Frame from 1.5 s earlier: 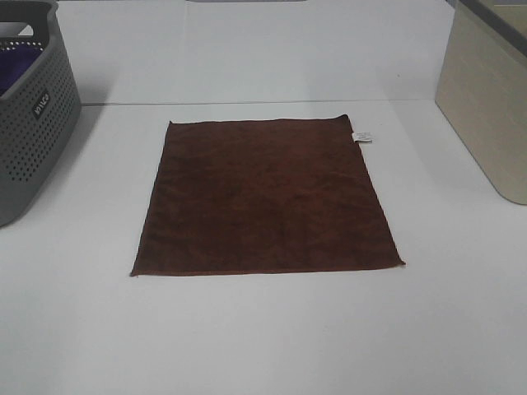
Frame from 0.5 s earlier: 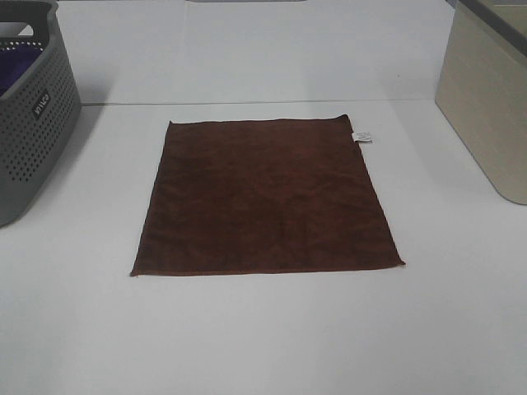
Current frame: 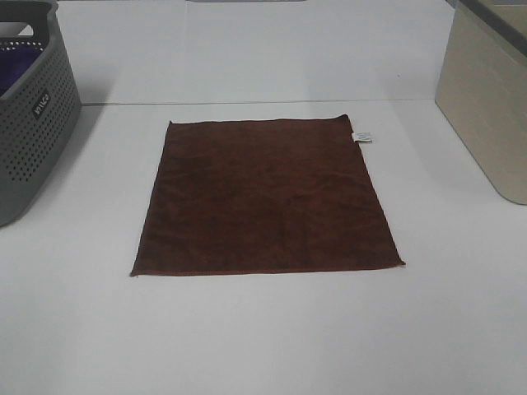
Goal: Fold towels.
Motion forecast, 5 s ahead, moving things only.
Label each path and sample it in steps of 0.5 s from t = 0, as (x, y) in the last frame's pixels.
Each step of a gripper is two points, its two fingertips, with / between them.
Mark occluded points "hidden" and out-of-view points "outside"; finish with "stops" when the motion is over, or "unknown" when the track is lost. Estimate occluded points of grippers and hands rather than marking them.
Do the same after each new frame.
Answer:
left gripper: outside outside outside outside outside outside outside (57, 206)/(19, 236) (120, 212)/(76, 239) (159, 212)/(121, 242) (197, 217)/(160, 241)
right gripper: outside outside outside outside outside outside outside (455, 158)/(508, 187) (416, 170)/(452, 198) (407, 200)/(441, 223) (366, 213)/(394, 234)

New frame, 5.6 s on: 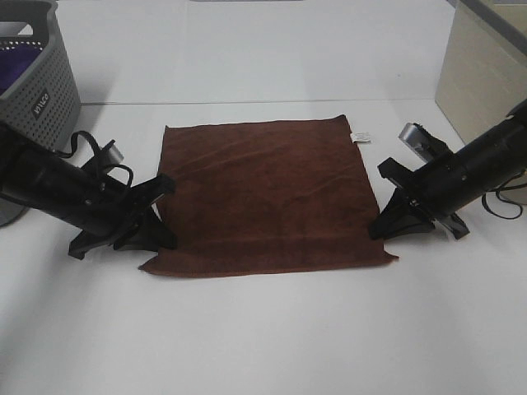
brown towel: (267, 197) (258, 245) (255, 224) (252, 199) (250, 182) (250, 187) (250, 188) (251, 188) (252, 188) (252, 185) (251, 183)
left gripper: (176, 243)/(172, 246) (150, 307)/(146, 312) (157, 255)/(152, 259) (166, 195)/(161, 199) (177, 152)/(167, 158) (192, 158)/(164, 169) (190, 142)/(144, 156) (184, 159)/(153, 168) (176, 180)/(165, 184) (200, 177)/(195, 179) (236, 164)/(231, 167)
right gripper: (369, 232)/(373, 236) (384, 283)/(388, 288) (370, 234)/(374, 239) (355, 179)/(359, 183) (341, 141)/(349, 147) (332, 152)/(355, 164) (334, 142)/(367, 157) (339, 143)/(375, 158) (345, 145)/(382, 159) stops

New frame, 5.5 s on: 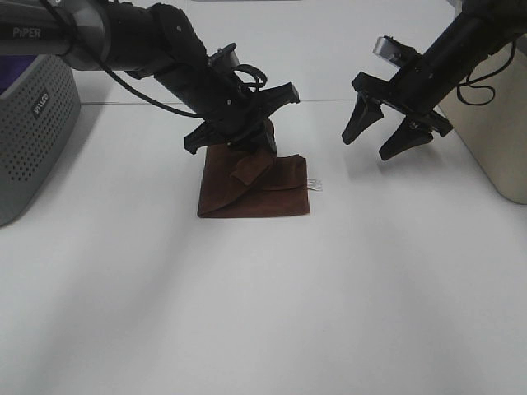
left gripper: (274, 151)/(268, 153) (284, 111)/(240, 135) (220, 72)/(175, 89) (198, 76)/(153, 92) (198, 82)/(153, 98) (184, 85)/(135, 94) (126, 44)/(67, 46) (76, 0)/(16, 38) outside outside outside
right gripper: (344, 142)/(381, 157) (329, 129)/(363, 150) (279, 118)/(310, 144) (231, 141)/(267, 161) (278, 153)/(313, 169) (311, 148)/(349, 162) (343, 95)/(390, 102) (391, 135)/(447, 129) (509, 276)/(525, 293) outside outside

